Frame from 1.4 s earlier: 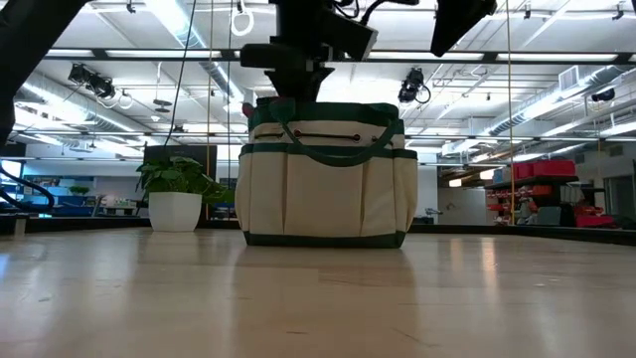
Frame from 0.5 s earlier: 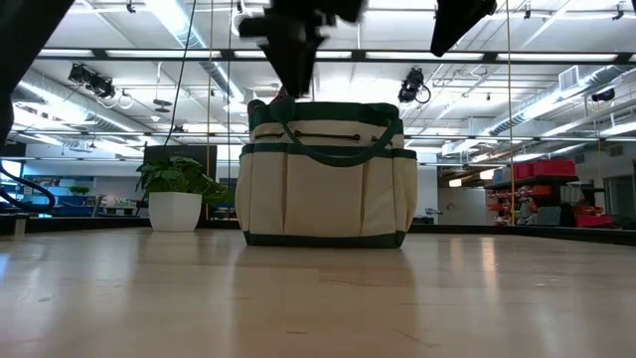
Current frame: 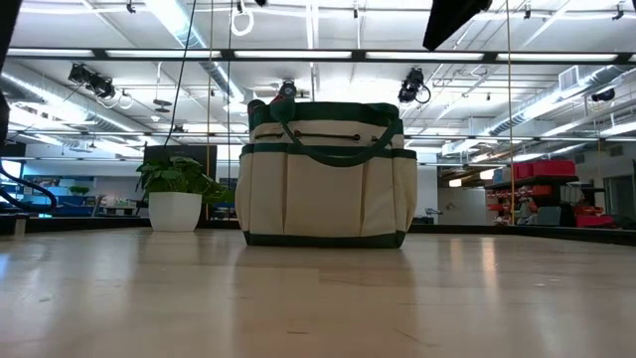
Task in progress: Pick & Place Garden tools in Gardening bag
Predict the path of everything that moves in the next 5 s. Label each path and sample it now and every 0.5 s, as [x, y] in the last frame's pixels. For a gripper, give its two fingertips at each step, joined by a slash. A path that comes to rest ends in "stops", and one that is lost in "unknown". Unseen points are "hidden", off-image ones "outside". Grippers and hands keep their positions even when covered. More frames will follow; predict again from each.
robot's left gripper: [265, 8]/[260, 3] [195, 22]/[188, 14] [173, 34]/[163, 24] [172, 50]/[162, 42] [167, 93]/[156, 87] [167, 91]/[157, 85] [167, 91]/[156, 85] [167, 91]/[156, 85] [167, 91]/[156, 85] [162, 118]/[151, 114] [171, 91]/[166, 83]
robot's right gripper: [426, 49]/[430, 50] [423, 26]/[426, 32] [449, 8]/[447, 18] [477, 9]/[474, 20] [477, 44]/[474, 54] [477, 45]/[474, 55] [477, 45]/[474, 55] [477, 45]/[474, 55] [477, 35]/[475, 46] [485, 45]/[482, 56] [500, 16]/[496, 29]

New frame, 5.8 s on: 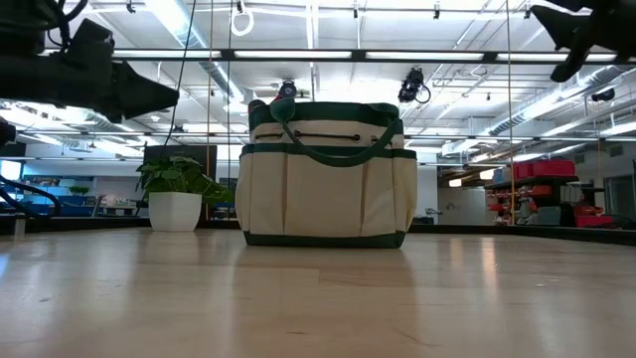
robot's right gripper: outside/[533, 5] [498, 48]/[497, 58] [487, 102]/[487, 108] [487, 104]/[487, 108] [496, 103]/[490, 107] [500, 99]/[494, 107] stops

